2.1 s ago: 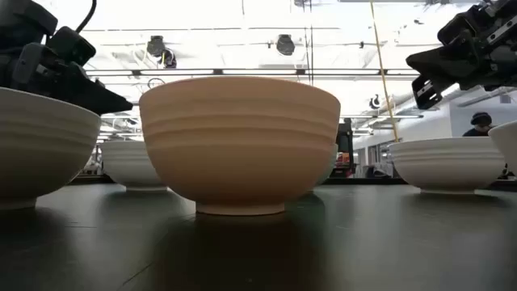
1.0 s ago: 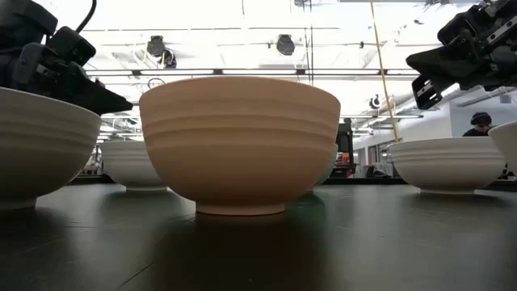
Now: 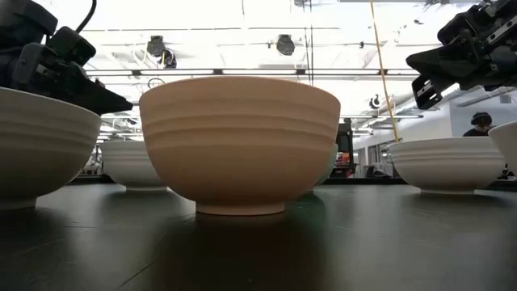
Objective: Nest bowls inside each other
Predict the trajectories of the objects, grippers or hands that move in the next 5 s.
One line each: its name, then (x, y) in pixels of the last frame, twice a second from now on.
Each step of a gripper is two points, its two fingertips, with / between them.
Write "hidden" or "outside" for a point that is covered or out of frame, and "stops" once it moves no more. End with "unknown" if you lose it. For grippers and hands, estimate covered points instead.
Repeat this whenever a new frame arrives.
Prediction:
left gripper: (132, 106)/(128, 101) (132, 106)/(128, 101) (132, 106)/(128, 101) (132, 106)/(128, 101) (132, 106)/(128, 101) (132, 106)/(128, 101) (134, 89)/(130, 82) (137, 60)/(134, 51) (140, 32)/(137, 19) (139, 27)/(135, 10) (142, 31)/(139, 12)
right gripper: (406, 62)/(409, 57) (406, 62)/(409, 57) (406, 62)/(409, 57) (406, 62)/(409, 57) (406, 62)/(409, 57) (406, 62)/(409, 57) (400, 65)/(403, 57) (389, 69)/(394, 56) (379, 73)/(385, 55) (369, 69)/(371, 55) (369, 76)/(368, 62)

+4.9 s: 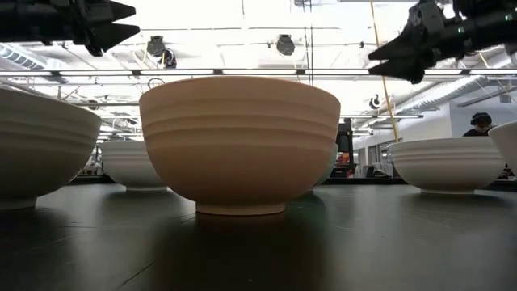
left gripper: (140, 29)/(136, 11) (149, 36)/(153, 19) (150, 35)/(154, 19) (150, 37)/(156, 22) (151, 40)/(154, 24) (141, 54)/(141, 40) (130, 61)/(127, 46) (129, 67)/(128, 53) stops
right gripper: (368, 71)/(368, 57) (369, 94)/(365, 83) (386, 100)/(382, 91) (400, 103)/(396, 94) (405, 109)/(400, 99) (402, 99)/(401, 86) (406, 90)/(405, 76) (410, 85)/(409, 70) (414, 74)/(415, 58) (414, 74)/(415, 58) (422, 93)/(422, 76)

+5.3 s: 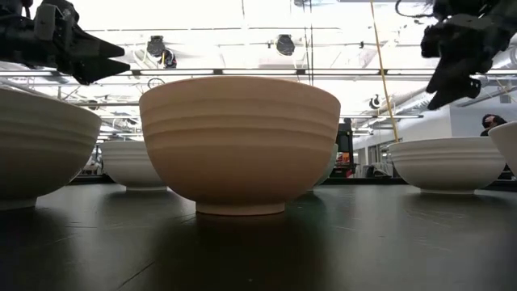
white ribbed bowl: (447, 165) (447, 165) (447, 165) (447, 165) (449, 164) (427, 135) (378, 84) (328, 77) (309, 88) (300, 99) (295, 108)
right gripper: (429, 108)/(427, 91) (439, 125)/(432, 110) (456, 141)/(444, 128) (469, 155)/(454, 147) (469, 159)/(460, 156) (444, 130)/(439, 128) (396, 81)/(391, 79) (343, 78)/(338, 77) (318, 89)/(313, 88) (308, 100)/(303, 98) (302, 109)/(297, 107)

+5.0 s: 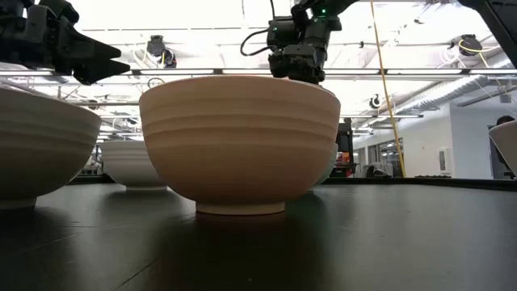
white ribbed bowl: (295, 108) hidden hidden (301, 143) hidden hidden hidden hidden hidden hidden hidden
right gripper: (302, 109)/(297, 107) (303, 130)/(299, 128) (303, 138)/(299, 136) (303, 142)/(298, 141) (300, 144)/(294, 142) (303, 141)/(289, 138) (306, 139)/(286, 136) (304, 134)/(283, 130) (312, 113)/(296, 104) (337, 66)/(336, 49) (361, 47)/(371, 24)

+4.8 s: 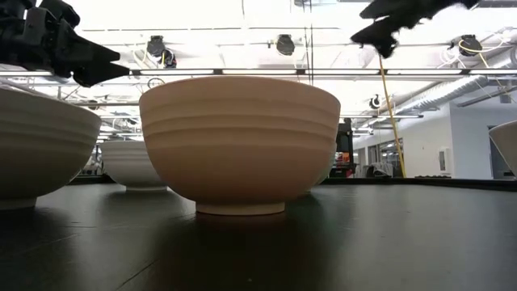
left gripper: (130, 71)/(120, 56) (130, 71)/(123, 55) (130, 70)/(124, 53) (130, 64)/(124, 46) (131, 59)/(123, 39) (131, 55)/(124, 34) (130, 42)/(122, 20) (141, 72)/(151, 56) (152, 107)/(168, 99) (146, 121)/(162, 114) (140, 135)/(157, 130)
right gripper: (351, 39)/(360, 15) (376, 59)/(387, 36) (398, 71)/(411, 49) (408, 50)/(424, 27) (417, 29)/(438, 6) (421, 39)/(442, 8) (438, 39)/(449, 7) (429, 43)/(444, 14) (429, 47)/(457, 21) (431, 53)/(459, 28) (433, 60)/(461, 35)

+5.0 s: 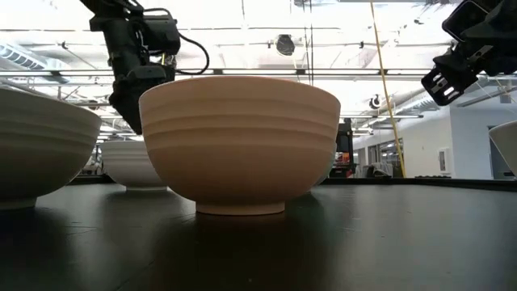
white ribbed bowl: (145, 166) (145, 166) (145, 166) (145, 165) (155, 153) (193, 101) (233, 60) (263, 80) (293, 101) hidden hidden
left gripper: (140, 135)/(157, 130) (132, 144)/(149, 140) (124, 152)/(141, 149) (120, 159)/(134, 157) (135, 148)/(140, 147) (167, 106)/(172, 104) (206, 71)/(211, 68) (238, 88)/(243, 86) (269, 105)/(274, 103) (268, 116)/(273, 114) (265, 133)/(270, 131)

